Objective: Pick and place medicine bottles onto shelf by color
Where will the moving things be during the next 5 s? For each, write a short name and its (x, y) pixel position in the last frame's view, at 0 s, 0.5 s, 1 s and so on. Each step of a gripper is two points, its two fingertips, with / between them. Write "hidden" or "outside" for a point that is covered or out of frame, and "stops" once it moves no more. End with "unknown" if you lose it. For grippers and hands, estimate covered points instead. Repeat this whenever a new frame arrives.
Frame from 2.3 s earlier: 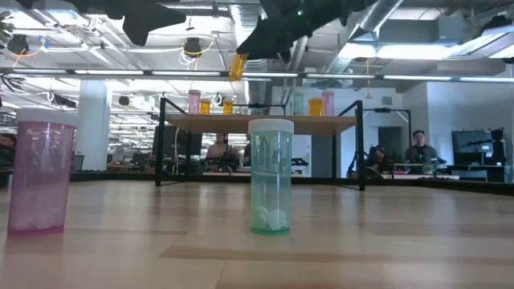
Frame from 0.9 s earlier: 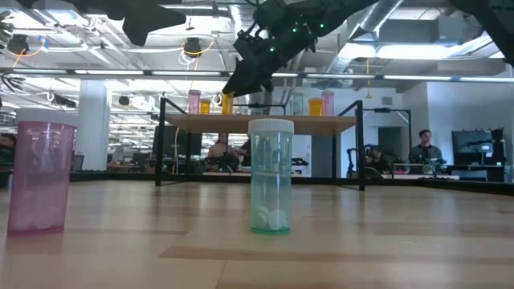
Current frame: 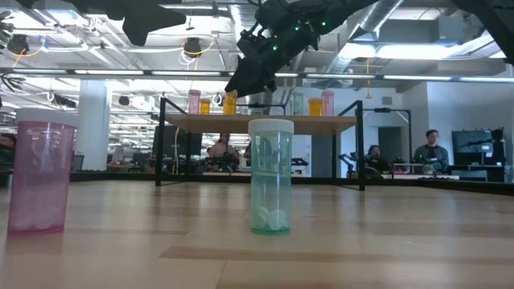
green pill bottle: (271, 177) (271, 177) (271, 177) (271, 177) (271, 177) (271, 177) (277, 175) (250, 174) stops
robot's right gripper: (226, 89)/(233, 96) (243, 55)/(250, 64) (285, 24)/(275, 46) (294, 46)/(264, 77) (289, 99)/(258, 125) (281, 101)/(255, 125) (291, 108)/(262, 130) (273, 116)/(253, 134) (263, 117)/(247, 134) (258, 106)/(242, 126) (251, 139)/(237, 153)

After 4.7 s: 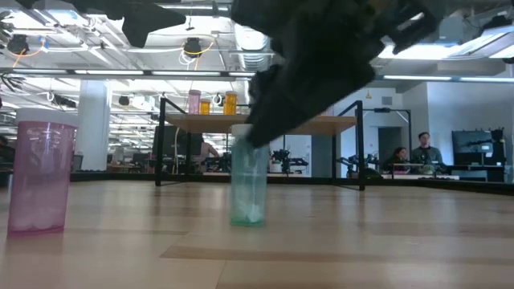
green pill bottle: (249, 175) (246, 175) (244, 159) (236, 86) (258, 49) (262, 96) (262, 102) (263, 108) stops
robot's right gripper: (258, 137)/(241, 151) (249, 137)/(236, 151) (246, 138)/(238, 146) (237, 52)/(233, 63) (255, 28)/(257, 35) (256, 81)/(259, 85) (257, 102)/(261, 106) (257, 102)/(262, 107) (260, 88)/(266, 95) (258, 44)/(262, 55) outside/(261, 10)

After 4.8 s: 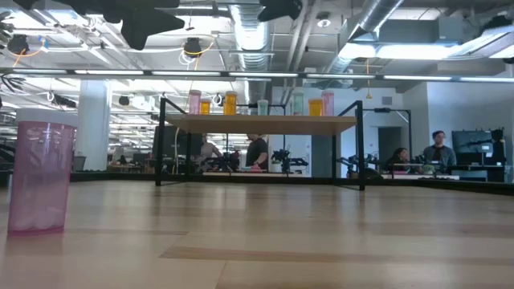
pink pill bottle: (42, 172) (42, 172) (42, 172) (42, 172) (42, 172) (48, 172) (78, 150) (201, 84) (256, 84) (265, 97) (266, 102)
robot's left gripper: (184, 25)/(179, 8) (185, 18)/outside (185, 19)/(181, 1) (185, 19)/(180, 1) (185, 19)/(180, 1) (185, 19)/(180, 2) (185, 18)/(180, 0) outside stops
robot's right gripper: (261, 4)/(260, 21) outside outside/(121, 27) (33, 48)/(67, 103) (42, 98)/(74, 136) (47, 103)/(69, 130) (77, 100)/(87, 116) (208, 43)/(208, 53) (258, 61)/(262, 66) (260, 88)/(264, 91) (261, 89)/(265, 92)

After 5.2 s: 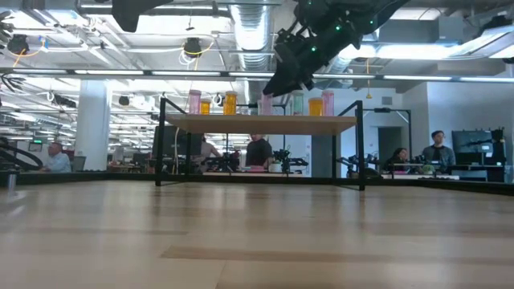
robot's right gripper: (262, 92)/(267, 95) (263, 93)/(269, 97) (263, 88)/(271, 93) (291, 20)/(293, 34) outside/(431, 22) outside outside outside outside outside outside/(491, 94)

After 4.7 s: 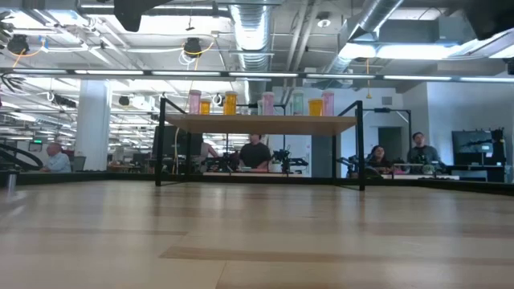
short orange pill bottle: hidden (341, 41) (326, 53) (315, 72) (321, 93) (327, 101) (331, 106) (333, 110) stops
robot's left gripper: outside outside (175, 0)/outside (174, 7)/outside (174, 7)/outside (174, 7)/outside (174, 7)/outside (174, 7)/outside (174, 7)/outside (173, 11)/outside outside
robot's right gripper: outside (410, 33)/(403, 55) (319, 31)/(323, 41) (311, 56)/(318, 62) (320, 87)/(328, 91) (326, 94)/(333, 98) (328, 101)/(335, 105) (327, 102)/(335, 107) (325, 98)/(333, 103) (325, 71)/(333, 78) (322, 31)/(324, 43)

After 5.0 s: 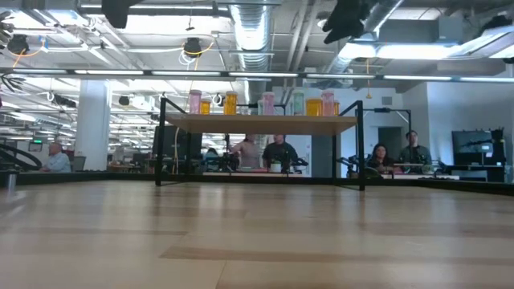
robot's left gripper: outside (153, 10)/outside (137, 13)/(133, 4) (124, 31)/(123, 30) (113, 41)/(113, 41) (113, 59)/(113, 59) (113, 55)/(113, 55) (113, 55)/(113, 55) (113, 53)/(113, 53) (113, 56)/(113, 56) (112, 61)/(112, 61)
robot's right gripper: (322, 31)/(324, 43) (329, 39)/(326, 53) (341, 41)/(335, 50) (348, 65)/(348, 65) (362, 79)/(362, 80) (363, 90)/(363, 90) (361, 90)/(361, 90) (382, 85)/(382, 85) (401, 83)/(401, 83) (398, 86)/(398, 87) (398, 85)/(397, 86)

